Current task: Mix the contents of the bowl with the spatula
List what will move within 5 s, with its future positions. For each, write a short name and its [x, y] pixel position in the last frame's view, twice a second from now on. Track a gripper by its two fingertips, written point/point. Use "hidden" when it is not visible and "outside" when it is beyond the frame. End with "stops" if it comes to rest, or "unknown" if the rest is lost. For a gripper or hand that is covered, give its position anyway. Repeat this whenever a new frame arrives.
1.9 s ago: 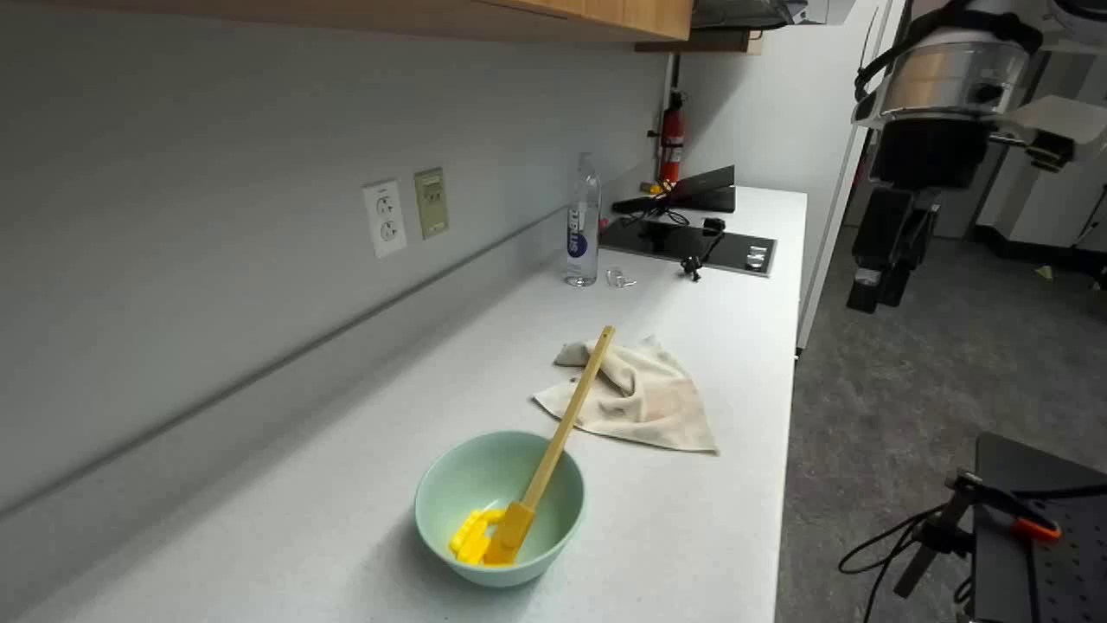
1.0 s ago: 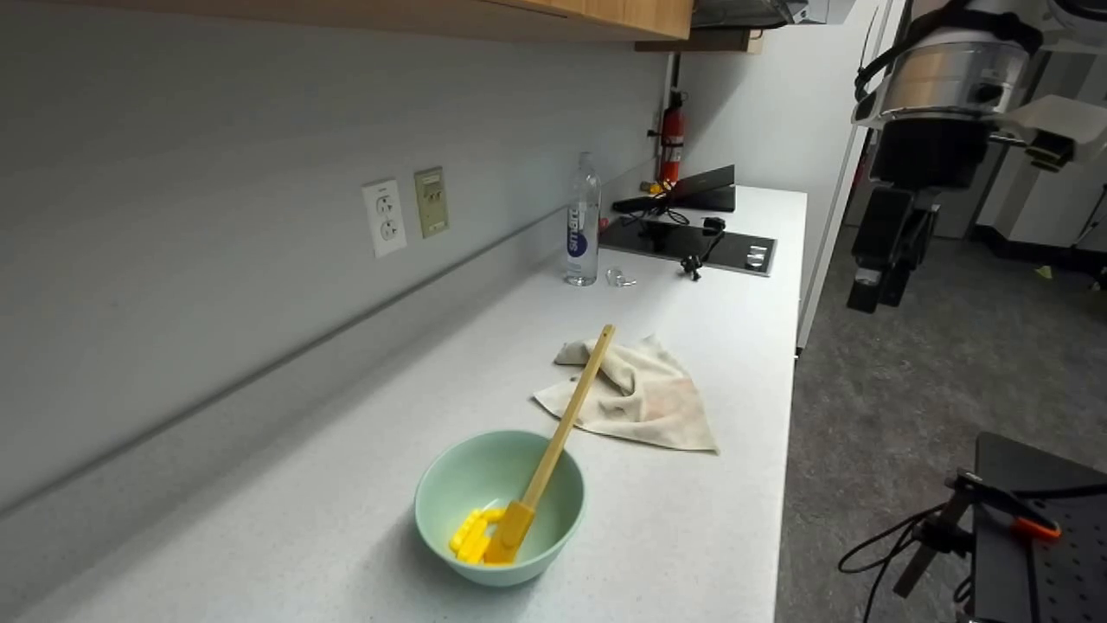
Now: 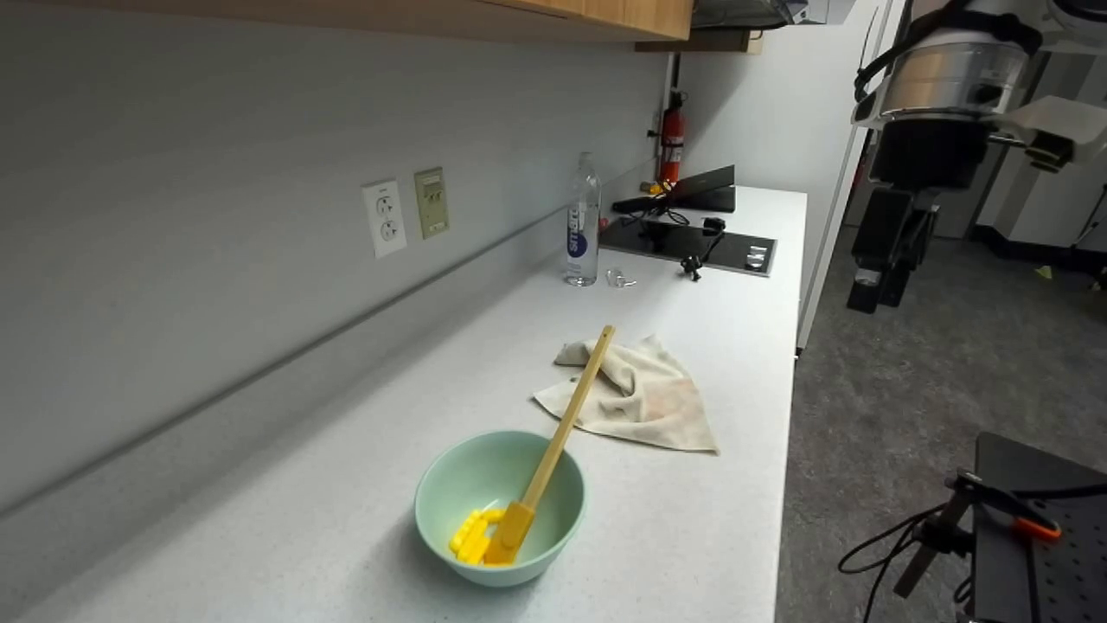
gripper: [887, 304]/[862, 310] [887, 304]/[862, 311] [885, 314]/[870, 334] [872, 338]/[887, 386] [843, 358]/[890, 421] [840, 362]/[893, 429] [811, 319]/[856, 384] [697, 266]/[729, 329] [636, 285]/[667, 348] [640, 290]/[676, 353] [598, 308]/[641, 368]

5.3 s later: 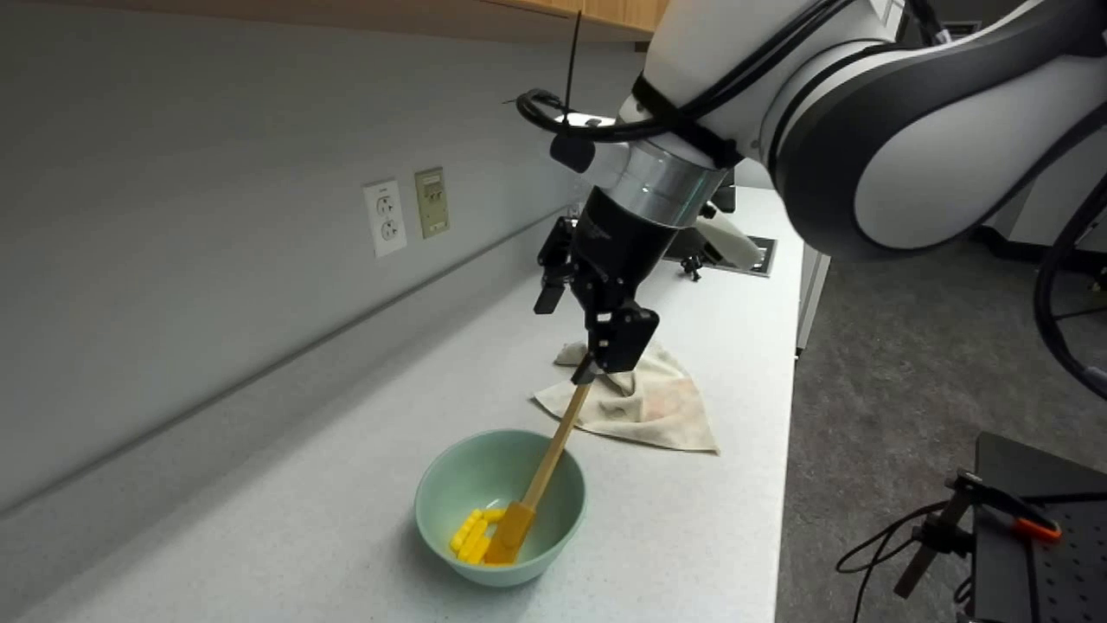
mint green bowl: [500, 507] [500, 507] [500, 507] [500, 507] [500, 507] [501, 507] [517, 513] [539, 523] [560, 517] [575, 506] [578, 504]
yellow toy fries: [477, 536] [477, 536] [477, 536] [477, 536] [477, 536] [479, 535] [498, 544] [527, 558] [552, 552] [568, 541] [571, 540]
gripper: [547, 311]/[583, 375] [496, 386]/[529, 455] [485, 419]/[498, 449] [497, 479]/[497, 479] [503, 504]/[503, 504] [521, 535]/[521, 536] [549, 550]/[549, 550] [574, 545]/[575, 545] [604, 509]/[604, 510] [609, 483]/[609, 483] [607, 460]/[608, 460]

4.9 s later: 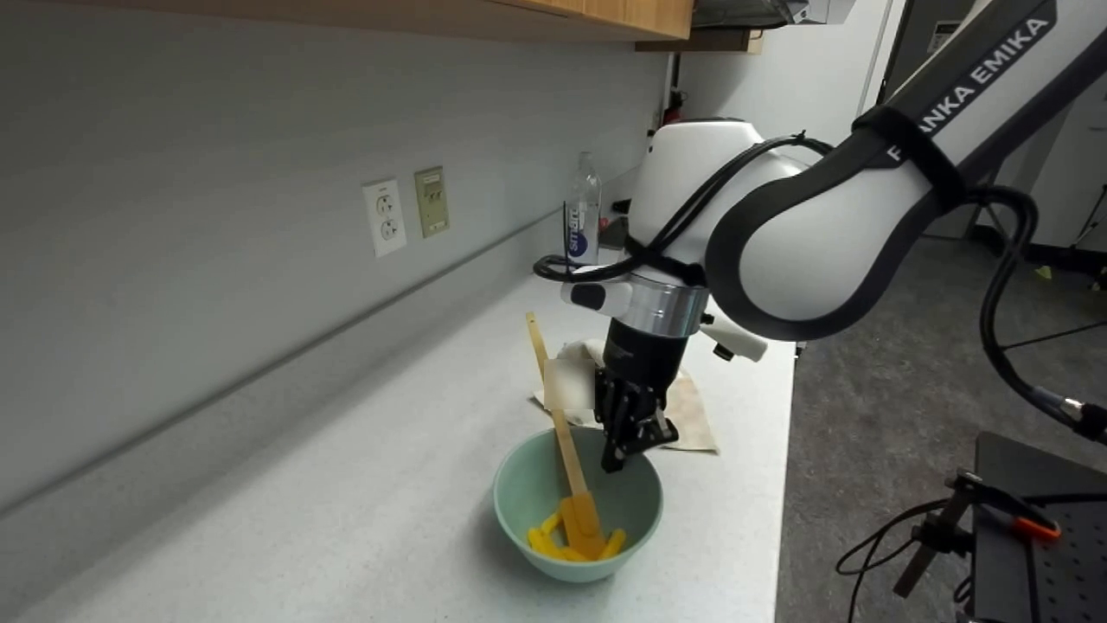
mint green bowl: [578, 504] [578, 504] [578, 504] [578, 504] [578, 504] [578, 504] [578, 504] [578, 504] [578, 504] [579, 502] [601, 478]
yellow toy fries: [571, 540] [571, 540] [571, 540] [571, 540] [571, 540] [571, 540] [571, 540] [571, 540] [571, 540] [573, 538] [603, 507]
gripper: [612, 468]/[612, 469] [590, 409]/[591, 410] [580, 335]/[592, 353] [569, 283]/[583, 331] [578, 295]/[577, 343] [557, 309]/[541, 350] [552, 326]/[531, 363] [546, 330]/[521, 364] [543, 332]/[517, 363] [525, 346]/[508, 364] [510, 352]/[507, 355]

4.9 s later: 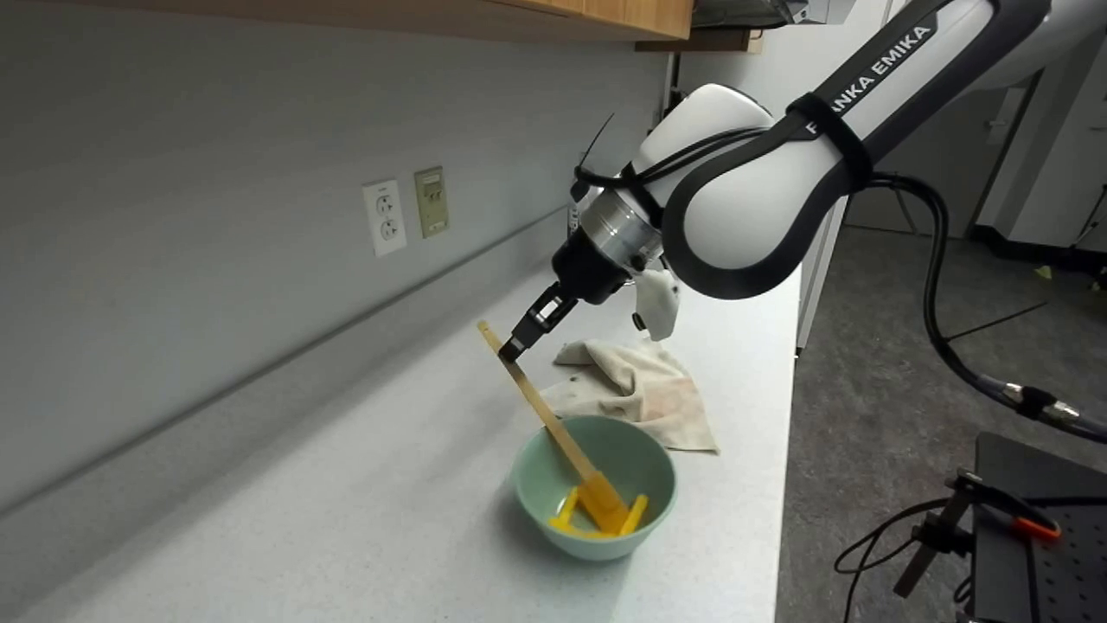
mint green bowl: [595, 486] [640, 426] [640, 426] [640, 426] [640, 426] [640, 426] [640, 426] [649, 420] [668, 408] stops
yellow spatula with wooden handle: [560, 434] [580, 398] [588, 395] [588, 395] [588, 395] [588, 395] [589, 394] [592, 385] [590, 363] [584, 341] [590, 328]
yellow toy fries: [597, 517] [643, 447] [643, 447] [643, 447] [643, 447] [643, 447] [643, 447] [651, 439] [668, 424] stops
gripper: [511, 353]/[507, 358] [509, 354]/[507, 355] [520, 347]/[505, 367] [541, 326]/[523, 362] [562, 316]/[549, 356] [551, 319]/[538, 361] [544, 333]/[531, 370] [542, 355]/[537, 368] [527, 353]/[526, 357] [513, 325]/[512, 330] [529, 301]/[528, 306]

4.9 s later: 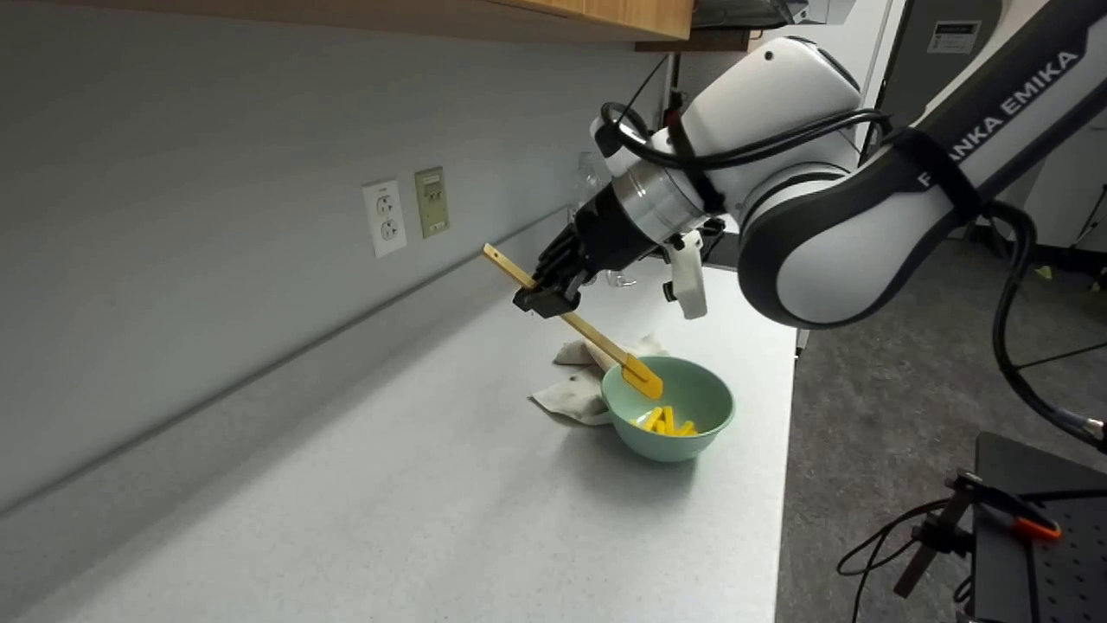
mint green bowl: [668, 408] [668, 408] [668, 408] [670, 408] [673, 408] [673, 408] [673, 408] [673, 408] [688, 406] [699, 405] [699, 405]
yellow spatula with wooden handle: [579, 325] [619, 336] [636, 333] [633, 334] [628, 336] [606, 330] [592, 341] [606, 352] [628, 347] [639, 335] [628, 332]
yellow toy fries: [668, 424] [668, 424] [668, 424] [670, 424] [673, 424] [671, 424] [671, 424] [678, 424] [687, 414] stops
gripper: [519, 303]/[518, 308] [563, 308]/[561, 313] [585, 302]/[584, 307] [595, 304]/[594, 308] [581, 304]/[580, 308] [559, 294]/[557, 299] [543, 306]/[541, 311] [555, 320]/[553, 325] [580, 324]/[578, 328] [586, 302]/[584, 306] [575, 290]/[573, 294]

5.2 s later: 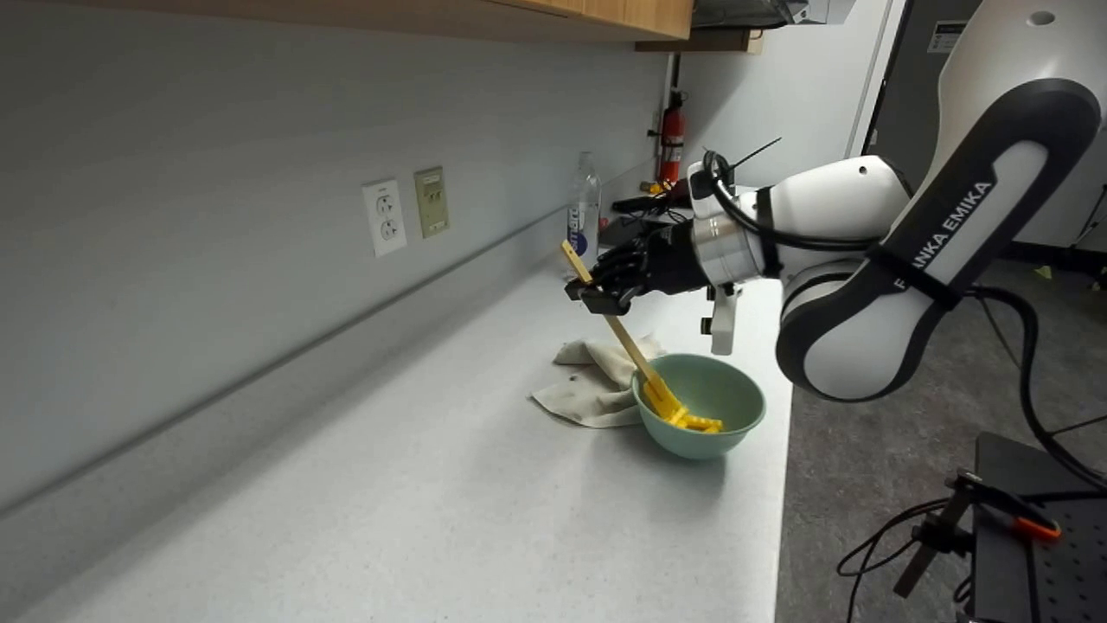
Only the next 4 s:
yellow spatula with wooden handle: [624, 337] [626, 355] [619, 365] stops
gripper: [569, 292]/[567, 297] [552, 303]/[550, 307] [557, 301]/[552, 312] [580, 305]/[568, 341] [600, 305]/[589, 352] [625, 311]/[629, 371] [666, 235]/[679, 300] [687, 181]/[705, 249] [687, 184]/[706, 251]

